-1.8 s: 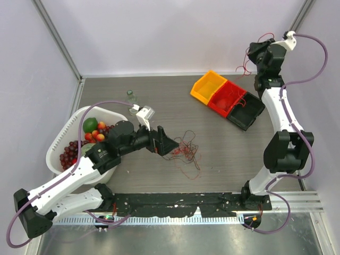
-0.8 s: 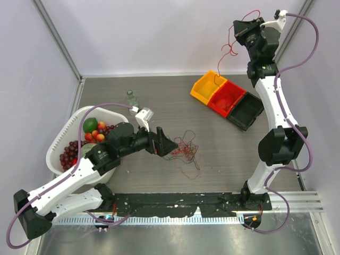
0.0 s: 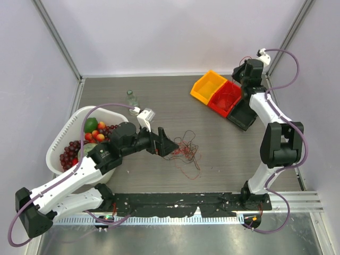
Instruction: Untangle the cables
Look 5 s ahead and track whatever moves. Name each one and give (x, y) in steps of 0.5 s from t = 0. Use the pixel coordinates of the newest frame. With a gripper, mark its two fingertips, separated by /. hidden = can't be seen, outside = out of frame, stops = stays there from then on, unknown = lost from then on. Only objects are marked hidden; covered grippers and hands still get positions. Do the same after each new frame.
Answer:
red cable: (232, 88) (228, 95) (225, 99) stops
black cable: (186, 148) (186, 148) (186, 148) (186, 148) (186, 148) (186, 148) (177, 141) (154, 126) (131, 111) (153, 110) (158, 129)
brown cable: (183, 150) (183, 150) (183, 150) (183, 150) (183, 150) (183, 150) (182, 150) (179, 148) (177, 147) (178, 147) (181, 147)
dark and red cable tangle: (188, 154) (188, 154) (188, 154) (188, 154) (188, 154) (188, 154) (187, 153) (187, 151) (187, 149) (189, 148) (193, 147)
robot's left gripper: (165, 140)/(178, 145) (164, 142)/(177, 147) (164, 142)/(177, 147) (165, 144)/(178, 149) (164, 144)/(177, 148) (162, 144)/(172, 145) (166, 149)/(168, 149) (173, 128)/(173, 128) (148, 76)/(148, 77) (142, 83)/(142, 84) (159, 108)/(159, 108)
robot's right gripper: (235, 70)/(235, 70) (228, 91)/(229, 91) (224, 84)/(234, 89) (227, 85)/(234, 88) (229, 96)/(229, 96) (207, 99)/(218, 101) (183, 142)/(191, 141) (176, 146)/(181, 146) (181, 149)/(186, 150) (185, 147)/(195, 147) (194, 119)/(208, 118)

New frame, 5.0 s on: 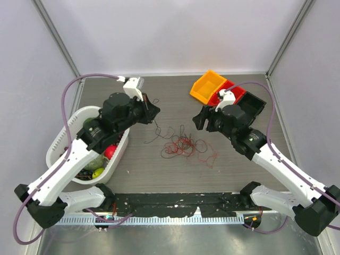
black cable: (158, 129) (157, 133) (155, 134) (154, 134) (152, 135) (159, 131) (225, 99) (244, 101) (244, 108) (245, 110) (245, 110)
robot's left gripper: (158, 108)/(159, 108) (156, 117)/(156, 117) (138, 124)/(156, 123) (119, 120)/(137, 120) (122, 127)/(140, 128) (123, 128)/(140, 129) (124, 130)/(142, 131) (127, 130)/(145, 132) (129, 131)/(146, 134) (132, 133)/(148, 135) (134, 133)/(150, 136)
robot's right gripper: (194, 119)/(208, 118) (188, 130)/(201, 129) (174, 131)/(186, 129) (155, 123)/(168, 125) (148, 126)/(160, 131) (154, 129)/(154, 129) (219, 77)/(219, 77) (250, 88)/(250, 88) (257, 96)/(257, 96) (247, 108)/(247, 108) (242, 103)/(249, 108)

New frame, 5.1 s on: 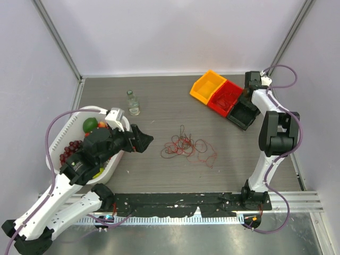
brown cable: (181, 147) (181, 147) (181, 147) (180, 147) (177, 145) (170, 138) (162, 131) (143, 134) (120, 140) (117, 131) (163, 140)
red cable: (183, 149) (183, 149) (183, 149) (183, 149) (182, 149) (181, 148) (180, 147) (184, 142) (191, 135) stops
dark and red cable tangle: (193, 147) (193, 147) (193, 147) (193, 147) (193, 147) (193, 148) (193, 149) (197, 146) (201, 141) stops
robot's left gripper: (137, 134)/(153, 137) (155, 149)/(168, 151) (161, 149)/(169, 150) (158, 149)/(166, 150) (156, 152)/(162, 153) (159, 148)/(159, 148) (156, 126)/(156, 126) (96, 109)/(96, 109) (53, 104)/(53, 104) (123, 92)/(123, 92) (140, 84)/(140, 84)
robot's right gripper: (243, 103)/(251, 108) (213, 98)/(224, 101) (183, 149)/(191, 148) (182, 147)/(189, 146) (183, 147)/(190, 146) (182, 147)/(189, 147) (177, 146)/(184, 146) (193, 138)/(201, 140) (200, 135)/(210, 138) (184, 131)/(197, 128) (183, 133)/(196, 131)

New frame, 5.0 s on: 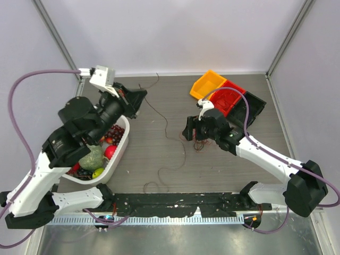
brown cable: (164, 140) (154, 142) (157, 156) (155, 157) (151, 159) (149, 164) (146, 169) (148, 170) (147, 171) (147, 169) (164, 125)
robot's left gripper: (145, 90)/(145, 90) (145, 109)/(145, 109) (150, 157)/(150, 157) (142, 154)/(157, 154) (126, 140)/(142, 141) (131, 142)/(147, 144) (131, 142)/(147, 144) (125, 139)/(141, 141) (125, 140)/(140, 141) (125, 139)/(140, 141) (122, 139)/(137, 140)
robot's right gripper: (183, 133)/(196, 131) (184, 133)/(197, 130) (183, 135)/(195, 133) (172, 146)/(184, 141) (153, 138)/(164, 133) (151, 156)/(160, 148) (158, 160)/(166, 152) (151, 160)/(159, 151) (154, 173)/(160, 162) (161, 160)/(161, 160) (169, 131)/(169, 131)

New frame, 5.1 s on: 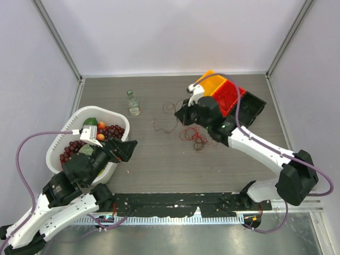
brown cable: (168, 116) (196, 79) (212, 60) (210, 73) (208, 80) (203, 90) stops
red cable: (193, 135) (193, 135) (193, 135) (193, 135) (193, 135) (193, 135) (193, 135) (193, 135) (193, 135) (193, 136) (186, 137)
dark and red cable tangle: (201, 141) (201, 141) (201, 141) (201, 141) (201, 141) (201, 141) (201, 141) (201, 141) (201, 141) (198, 143) (187, 150)
robot's left gripper: (122, 139)/(137, 140) (125, 140)/(141, 141) (130, 139)/(146, 140) (131, 138)/(147, 140) (134, 137)/(150, 139) (138, 137)/(154, 139) (147, 141)/(164, 144) (174, 143)/(186, 145) (197, 130)/(207, 131) (196, 132)/(197, 132) (197, 126)/(197, 126)
robot's right gripper: (176, 114)/(176, 114) (207, 75)/(207, 75) (222, 42)/(222, 42) (216, 64)/(216, 64) (219, 62)/(219, 62) (205, 85)/(206, 85) (210, 79)/(217, 80) (208, 130)/(214, 131) (215, 136)/(222, 138) (210, 137)/(217, 139) (183, 142)/(189, 143)

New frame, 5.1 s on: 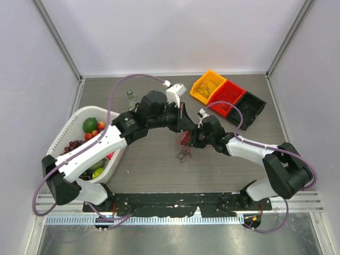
red cable: (184, 137) (150, 138) (146, 138) (176, 135) (162, 134) (162, 141) (163, 144) (159, 146) (160, 146) (164, 139) (175, 123)
dark and red cable tangle: (185, 152) (192, 145) (196, 142) stops
robot's left gripper: (195, 125)/(196, 126) (120, 99)/(121, 100) (154, 106)/(155, 106) (159, 136)/(160, 136) (143, 129)/(143, 129) (159, 137)/(159, 137) (160, 136)/(171, 136) (141, 130)/(156, 131) (139, 133)/(154, 135) (136, 133)/(150, 136) (135, 134)/(150, 137)
robot's right gripper: (182, 143)/(188, 144) (190, 142)/(198, 143) (204, 135)/(214, 137) (205, 128)/(215, 129) (195, 133)/(205, 133) (191, 133)/(201, 133) (184, 129)/(193, 129) (162, 138)/(173, 135) (169, 142)/(176, 139) (172, 131)/(172, 131) (210, 74)/(210, 74)

